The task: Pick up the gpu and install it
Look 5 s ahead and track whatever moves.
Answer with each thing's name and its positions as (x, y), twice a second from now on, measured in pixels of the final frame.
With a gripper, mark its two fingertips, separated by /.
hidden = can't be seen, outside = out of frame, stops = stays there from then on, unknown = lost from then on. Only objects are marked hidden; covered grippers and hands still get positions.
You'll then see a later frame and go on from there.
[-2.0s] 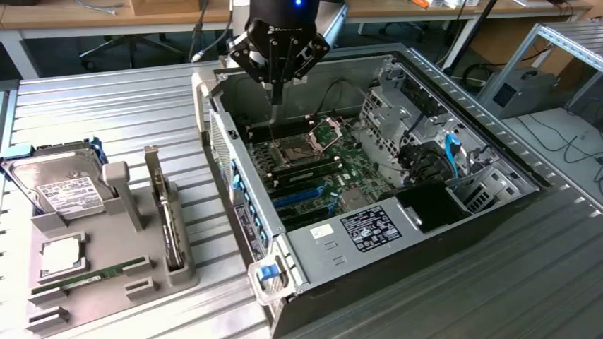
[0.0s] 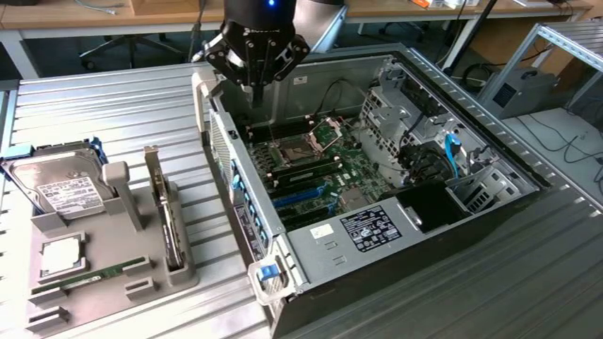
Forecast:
black two-finger gripper: (255, 106)/(260, 106) (246, 108)/(251, 108) (238, 110)/(242, 110) (229, 111)/(234, 111) (220, 113)/(225, 112) (211, 115)/(216, 114) (203, 116)/(207, 116) (190, 118)/(195, 118) (180, 120)/(184, 119) (170, 121)/(175, 121) (161, 123)/(166, 122)

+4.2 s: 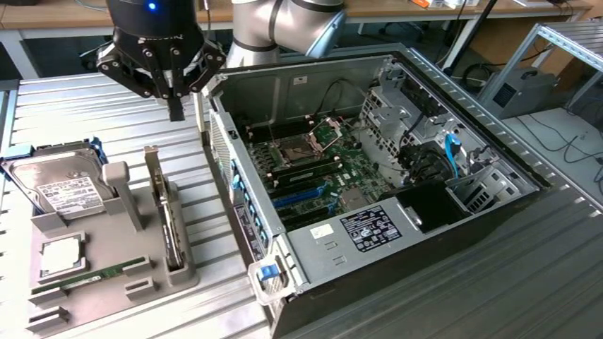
black two-finger gripper: (175, 121)/(180, 120) (167, 121)/(171, 121) (161, 123)/(165, 122) (158, 124)/(163, 123) (153, 124)/(159, 123) (148, 125)/(153, 124) (144, 126)/(149, 125) (142, 126)/(147, 125) (140, 127)/(145, 126) stops

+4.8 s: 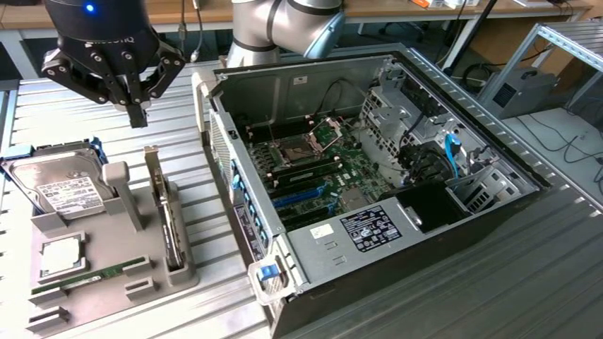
black two-finger gripper: (137, 127)/(142, 126) (136, 128)/(142, 128) (136, 130)/(141, 129) (136, 133)/(141, 132) (136, 135)/(141, 134) (136, 138)/(141, 137) (137, 140)/(141, 139) (136, 143)/(141, 142) (135, 147)/(141, 146) (135, 151)/(140, 150) (134, 155)/(140, 154)

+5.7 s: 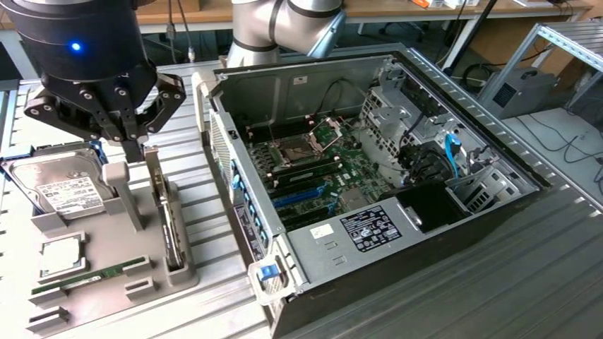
black two-finger gripper: (134, 161)/(139, 160) (134, 162)/(138, 161) (133, 163)/(138, 162) (133, 165)/(138, 164) (128, 166)/(142, 163) (115, 168)/(154, 161) stops

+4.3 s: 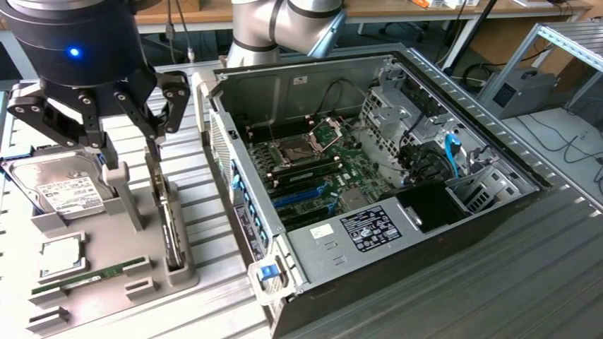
black two-finger gripper: (114, 169)/(155, 162) (115, 171)/(156, 164) (116, 173)/(157, 166) (118, 176)/(157, 168) (118, 177)/(158, 170) (118, 178)/(158, 171) (119, 179)/(158, 171) (119, 181)/(159, 173) (120, 183)/(159, 176) (121, 185)/(160, 178) (122, 187)/(161, 180)

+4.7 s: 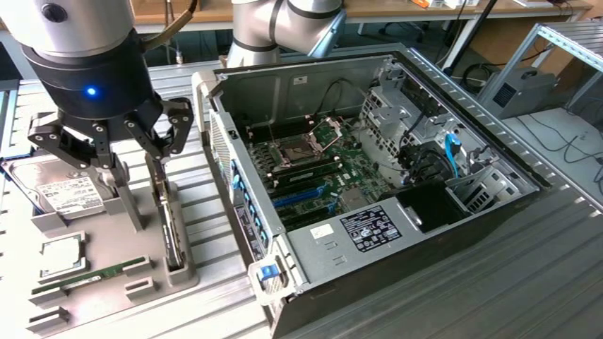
black two-finger gripper: (122, 186)/(160, 179) (123, 188)/(161, 182) (124, 191)/(162, 184) (125, 194)/(163, 187) (127, 197)/(163, 190) (128, 200)/(164, 192) (129, 203)/(165, 195) (131, 206)/(166, 198) (133, 209)/(167, 201) (137, 212)/(171, 203) (141, 213)/(175, 205)

